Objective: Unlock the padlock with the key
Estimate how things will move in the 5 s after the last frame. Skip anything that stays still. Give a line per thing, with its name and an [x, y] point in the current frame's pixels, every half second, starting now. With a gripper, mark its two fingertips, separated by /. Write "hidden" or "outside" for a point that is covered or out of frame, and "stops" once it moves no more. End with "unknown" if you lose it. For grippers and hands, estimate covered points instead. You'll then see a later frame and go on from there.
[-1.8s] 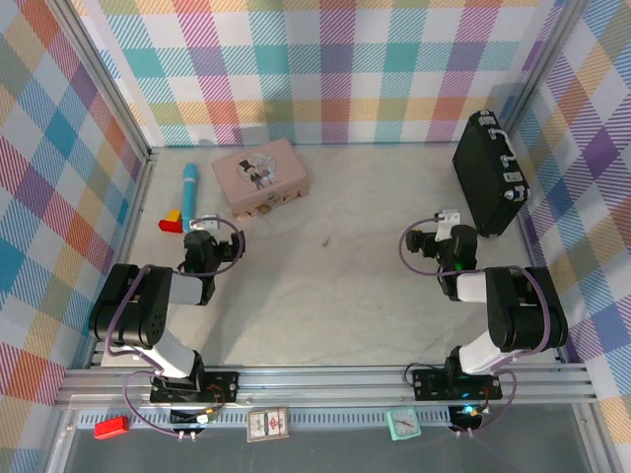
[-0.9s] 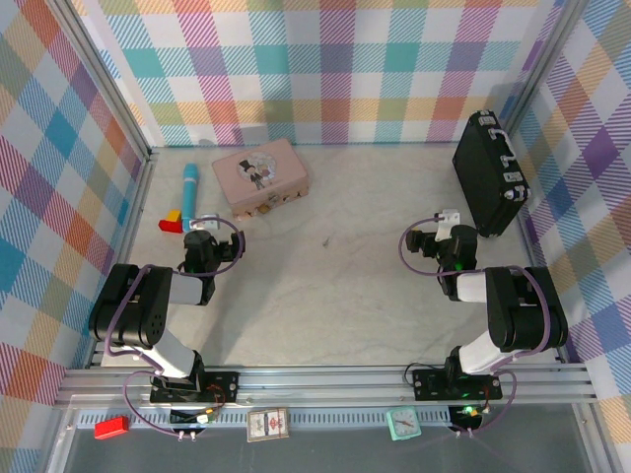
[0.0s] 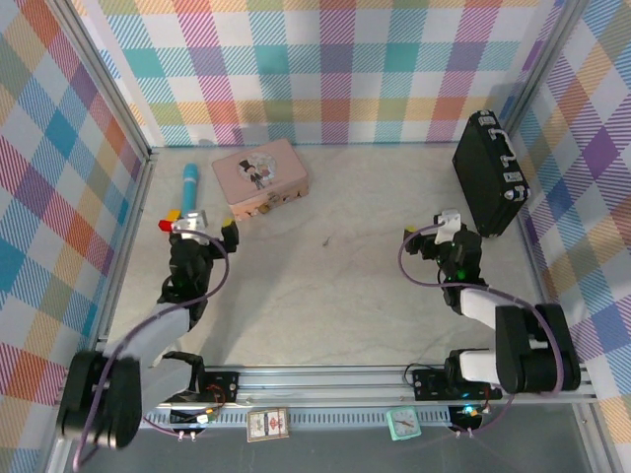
robot's left gripper: [190, 224]/[226, 220] [153, 248]/[182, 223] [220, 269]/[249, 255] [224, 264]/[253, 254] [224, 265]/[253, 255] [223, 265]/[253, 255] [223, 266]/[252, 256] [224, 269]/[254, 258] [228, 265]/[257, 255] [253, 263]/[276, 255] [266, 258]/[281, 250]
robot's right gripper: [411, 227]/[443, 223] [436, 199]/[463, 218] [379, 220]/[406, 235] [326, 233]/[348, 238] [321, 243]/[335, 244] [323, 245]/[333, 246] [325, 247]/[330, 247] [327, 247]/[328, 247] [321, 256]/[321, 256] [307, 249]/[308, 249] [305, 240]/[306, 240]

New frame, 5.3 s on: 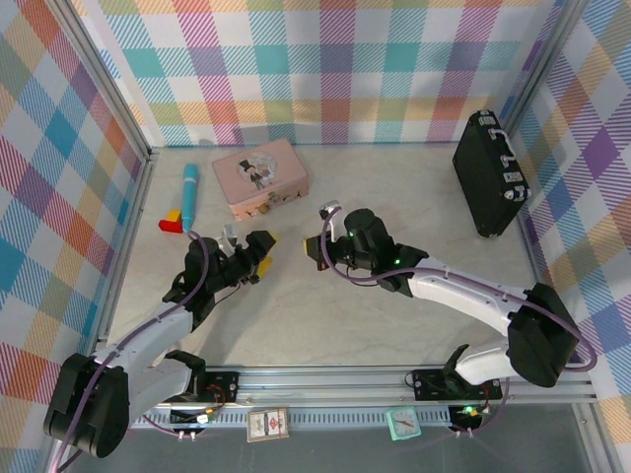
small silver key: hidden [289, 244] [286, 253] [286, 252] [290, 255] [292, 255] [294, 252] [293, 246] [305, 252] stops
robot's left gripper: [271, 258]/[279, 239] [281, 258]/[282, 239] [291, 256]/[292, 239] [292, 252]/[293, 237] [291, 251]/[293, 238] [291, 249]/[293, 240] [292, 245]/[292, 245] [290, 237]/[290, 236] [310, 243]/[310, 243] stops
robot's right gripper: [305, 243]/[305, 242] [291, 247]/[291, 247] [286, 255]/[286, 255] [285, 256]/[285, 256] [291, 262]/[291, 262] [294, 262]/[294, 261] [294, 261]/[295, 260] [311, 260]/[320, 258] [301, 261]/[308, 258] [310, 250]/[314, 248] [308, 254]/[311, 251]

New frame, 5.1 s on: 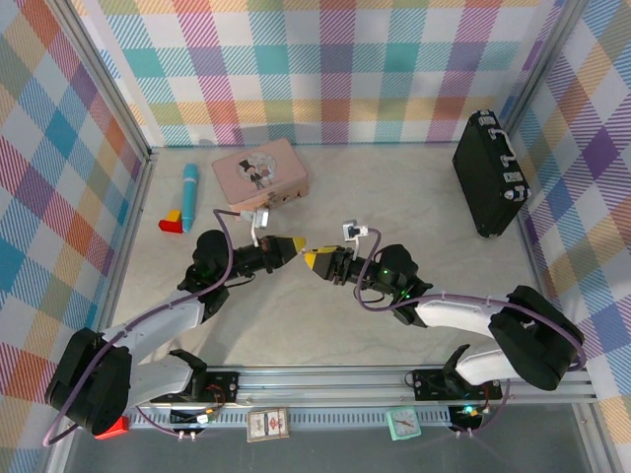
small silver key: [304, 250] [302, 246] [302, 245] [302, 244] [301, 243] [303, 243] [317, 245] [348, 252] [375, 273] stops
robot's left gripper: [304, 240]/[304, 240] [302, 236]/[302, 236] [304, 236]/[304, 236] [304, 235]/[304, 235] [305, 235]/[305, 235] [304, 235]/[305, 236] [284, 232]/[291, 232] [240, 241]/[259, 236] [247, 224]/[272, 227] [258, 205]/[283, 211] [259, 204]/[282, 207]
robot's right gripper: [307, 255]/[310, 252] [303, 254]/[306, 251] [302, 247]/[305, 245] [301, 246]/[303, 244] [300, 246]/[301, 245] [302, 245]/[303, 245] [322, 250]/[322, 250] [353, 257]/[354, 257] [376, 275]/[376, 275] stops

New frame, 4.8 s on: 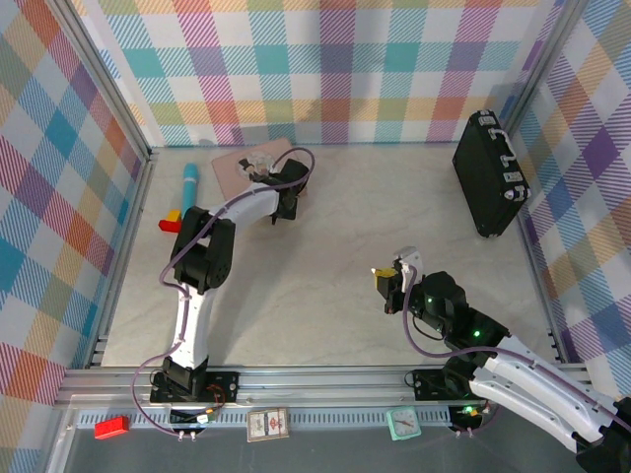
small silver key: [375, 270] [374, 270] [373, 270] [373, 270] [373, 270] [373, 270] [372, 270] [371, 270] [363, 275] [348, 287] [338, 290]
small brass padlock: hidden hidden hidden hidden hidden hidden hidden hidden [279, 227] [289, 250] [301, 268]
pink tin box with cartoon lid: [259, 177] [259, 176] [259, 176] [258, 173] [258, 173] [258, 173] [258, 173] [257, 173] [259, 187] [268, 208] [279, 223]
robot's left gripper: [256, 204]/[281, 209] [262, 209]/[282, 211] [257, 205]/[280, 204] [257, 200]/[277, 200] [262, 204]/[275, 203] [259, 207]/[272, 202] [266, 206]/[274, 203] [273, 204]/[275, 202] [276, 220]/[278, 219] [290, 245]/[291, 243] [299, 261]/[300, 260]
robot's right gripper: [376, 273]/[377, 273] [375, 272]/[375, 272] [374, 272]/[374, 272] [374, 272]/[375, 272] [374, 272]/[374, 272] [374, 272]/[374, 272] [373, 273]/[373, 272] [372, 273]/[373, 272] [367, 279]/[368, 279] [348, 294]/[349, 294] [340, 293]/[340, 293]

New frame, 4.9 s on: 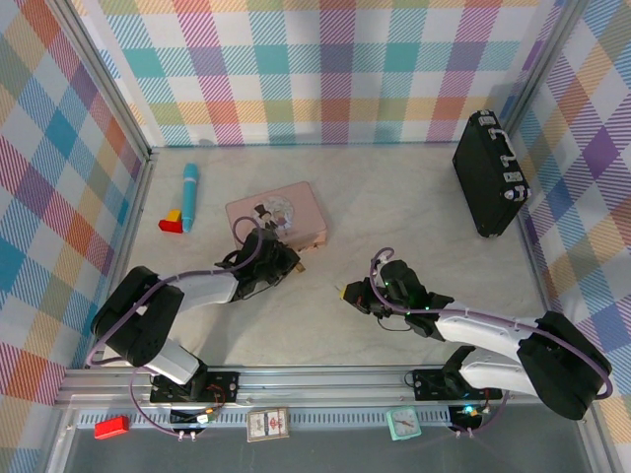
small silver key: [339, 290] [332, 289] [332, 287] [333, 284] [336, 280] [336, 278] [336, 277] [336, 276] [335, 275] stops
small brass padlock: [299, 267] [311, 272] [319, 269] [325, 266] [326, 264] stops
pink tin box with cartoon lid: [277, 222] [288, 226] [293, 224] [298, 222] stops
robot's left gripper: [297, 260]/[298, 259] [309, 264]/[310, 263] [318, 262]/[318, 261] [322, 258]/[323, 257] [324, 256]/[325, 255] stops
robot's right gripper: [342, 294]/[342, 294] [336, 292]/[336, 292] [335, 287]/[335, 287] [336, 287]/[336, 287] [338, 282]/[338, 282] [339, 280]/[339, 280] [339, 278]/[339, 278] stops

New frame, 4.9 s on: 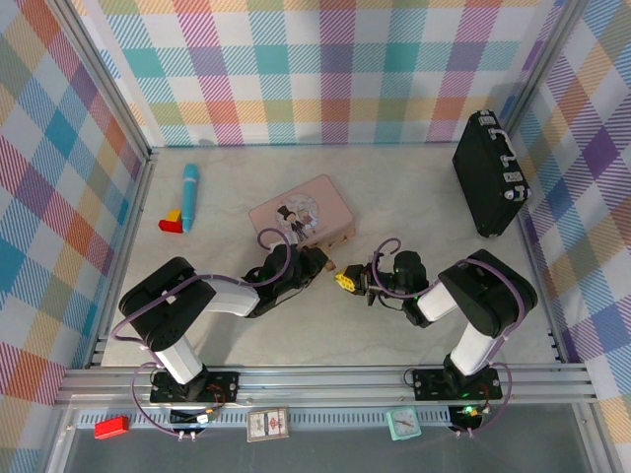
small silver key: [333, 272] [334, 272] [337, 273] [340, 276] [341, 280] [333, 283] [322, 286] [317, 289] hidden hidden hidden
small brass padlock: [329, 265] [331, 266] [334, 268] [336, 270] [336, 273] [329, 276] [318, 279] stops
pink tin box with cartoon lid: [302, 220] [303, 221] [306, 222] [309, 224] [312, 225] [310, 228] [305, 232] stops
robot's left gripper: [327, 257]/[328, 256] [329, 258]/[329, 257] [332, 260]/[333, 259] [334, 262]/[335, 261] [333, 262]/[334, 261] [326, 265]/[327, 265] [314, 270]/[314, 269] stops
robot's right gripper: [338, 274]/[338, 275] [339, 273]/[339, 274] [340, 273]/[340, 274] [343, 275]/[343, 276] [353, 265]/[361, 278] [348, 287]/[363, 280] [330, 310]/[340, 294] [318, 305]/[325, 292] [317, 295]/[323, 286] stops

